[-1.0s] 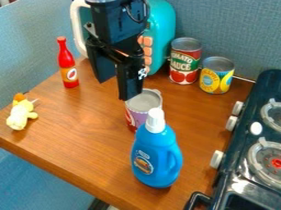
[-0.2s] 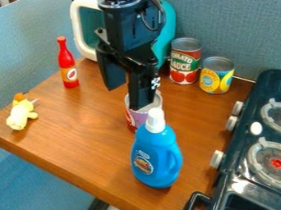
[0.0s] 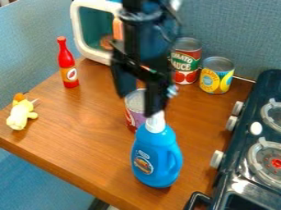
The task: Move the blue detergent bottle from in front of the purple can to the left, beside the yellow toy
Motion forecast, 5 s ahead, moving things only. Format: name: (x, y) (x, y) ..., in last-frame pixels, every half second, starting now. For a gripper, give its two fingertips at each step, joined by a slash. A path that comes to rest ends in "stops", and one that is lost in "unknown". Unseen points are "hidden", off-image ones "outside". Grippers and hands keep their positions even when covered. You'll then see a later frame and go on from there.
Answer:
blue detergent bottle: (157, 151) (157, 151) (155, 150) (148, 129) (96, 107) (74, 101) (65, 98) (59, 99) stops
black robot gripper: (123, 97)/(151, 116) (140, 115)/(166, 133) (137, 121)/(151, 133) (124, 100)/(138, 109) (76, 76)/(89, 83) (57, 70)/(69, 78) (41, 71)/(51, 78) (30, 73)/(41, 80) (51, 61)/(65, 72) (80, 54)/(99, 69) (108, 78)/(134, 92)

